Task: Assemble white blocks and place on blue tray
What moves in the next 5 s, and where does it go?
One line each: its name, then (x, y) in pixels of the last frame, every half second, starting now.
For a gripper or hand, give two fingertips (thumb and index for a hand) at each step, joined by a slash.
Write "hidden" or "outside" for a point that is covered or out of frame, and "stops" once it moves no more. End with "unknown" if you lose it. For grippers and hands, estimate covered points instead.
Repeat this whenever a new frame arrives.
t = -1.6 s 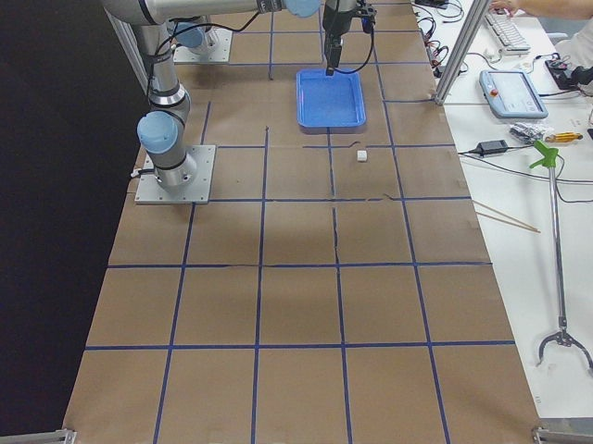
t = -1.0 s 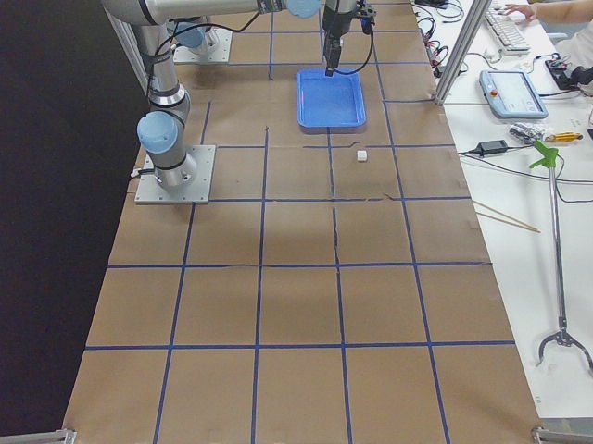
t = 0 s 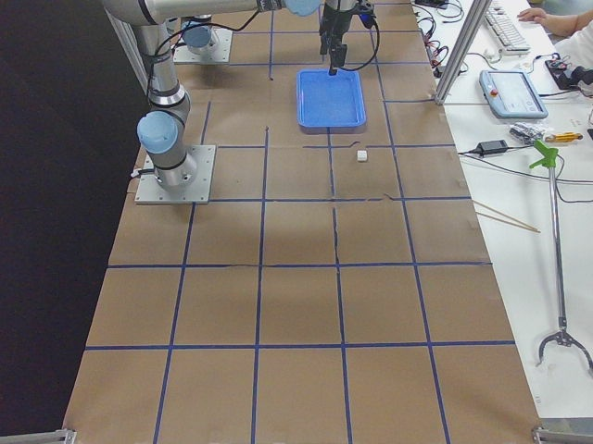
white block: hidden hidden hidden hidden (342, 44) (339, 53) (334, 70) (331, 80) (328, 87) (326, 94) hidden
robot's left gripper: (335, 7)/(337, 17) (337, 25)/(339, 36) (336, 37)/(338, 47) (336, 41)/(337, 48) (338, 40)/(337, 44) (339, 55)/(336, 58) (335, 73)/(328, 75) (333, 87)/(325, 88) (330, 93)/(322, 94) (338, 86)/(319, 87) (336, 53)/(315, 56)
robot's right gripper: (323, 56)/(331, 75) (325, 66)/(349, 78) (343, 86)/(372, 87) (365, 98)/(393, 97) (371, 115)/(397, 114) (361, 135)/(386, 137) (353, 145)/(376, 145) (351, 151)/(374, 150) (351, 153)/(372, 152) (357, 153)/(366, 153) (363, 149)/(372, 149)

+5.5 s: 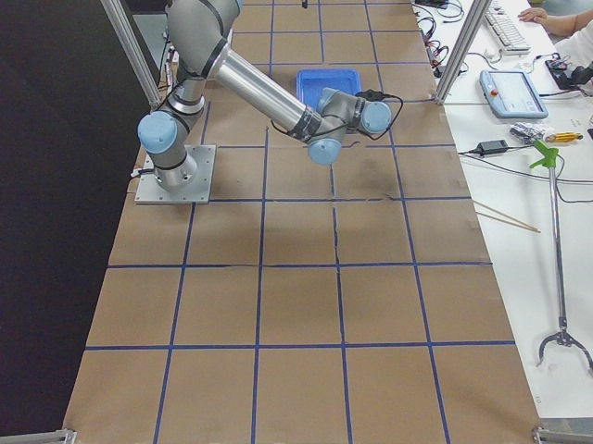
human hand: (525, 19)/(519, 17) (525, 19)/(518, 17) (525, 19)/(518, 17) (525, 19)/(517, 17) (525, 19)/(517, 17) (525, 19)/(516, 17) (525, 19)/(517, 17) (526, 19)/(519, 17) (519, 18)/(509, 14) (509, 16)/(496, 11) (514, 18)/(501, 12)
robot's left gripper: (322, 2)/(305, 10) outside outside outside outside outside outside stops
robot's right gripper: (358, 127)/(367, 127) (347, 104)/(356, 104) (334, 95)/(343, 95) (328, 97)/(336, 97) (325, 99)/(333, 99) stops

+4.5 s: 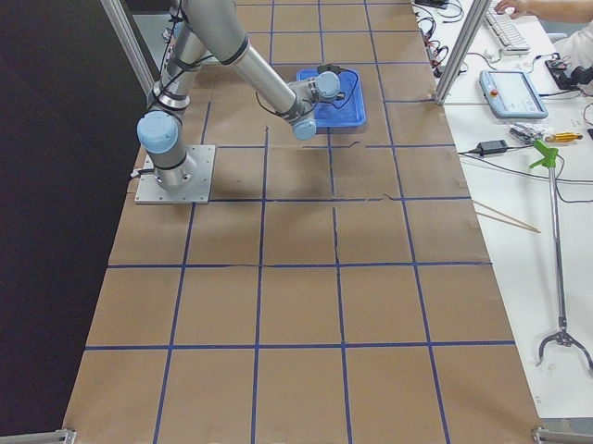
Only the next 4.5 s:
robot's right gripper: (322, 99)/(330, 99) (322, 99)/(330, 100) (321, 99)/(333, 100) (321, 94)/(342, 97) (331, 86)/(352, 92) (337, 84)/(355, 99) (331, 81)/(338, 101) (321, 61)/(319, 79) stops

